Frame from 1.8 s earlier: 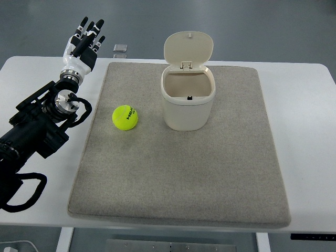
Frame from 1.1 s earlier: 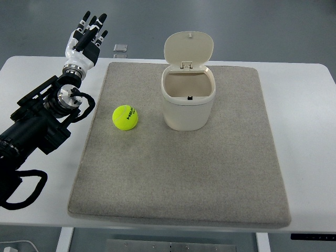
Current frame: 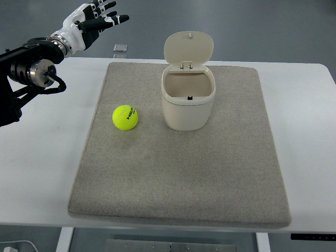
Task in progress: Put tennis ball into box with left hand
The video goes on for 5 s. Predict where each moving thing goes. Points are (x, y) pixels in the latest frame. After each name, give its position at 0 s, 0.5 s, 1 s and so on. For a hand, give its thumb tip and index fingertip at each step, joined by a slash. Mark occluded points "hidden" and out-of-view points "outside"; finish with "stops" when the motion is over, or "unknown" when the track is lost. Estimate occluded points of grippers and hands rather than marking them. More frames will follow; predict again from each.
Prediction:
left robot hand: (128, 18)/(109, 0) (131, 48)/(119, 24) (134, 78)/(130, 48) (134, 100)/(136, 66) (132, 110)/(136, 76) (129, 120)/(136, 86) (122, 127)/(134, 92) (124, 131)/(137, 97) (124, 131)/(138, 97) (124, 132)/(138, 98) (128, 134)/(143, 102)

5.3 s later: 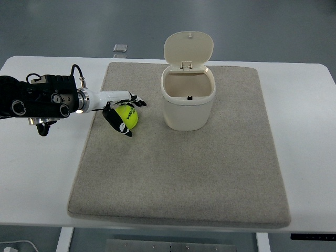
yellow tennis ball: (125, 118) (124, 118) (123, 119) (122, 85) (123, 6) (169, 0) (201, 0) (215, 29) (205, 63) (195, 97) (193, 104)
left robot hand: (131, 135)/(146, 105) (132, 131)/(142, 113) (133, 128)/(138, 119) (135, 91)/(138, 82) (136, 2)/(138, 1) outside (226, 0)/(231, 0) (232, 9)/(239, 3) (225, 16)/(237, 9) (218, 23)/(234, 15) outside

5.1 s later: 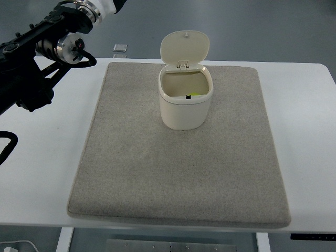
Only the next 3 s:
left robot hand: outside (101, 0)/(84, 0) (109, 6)/(98, 4) (113, 16)/(106, 10) (112, 17)/(103, 12) (111, 27)/(99, 22) (108, 29)/(95, 25)

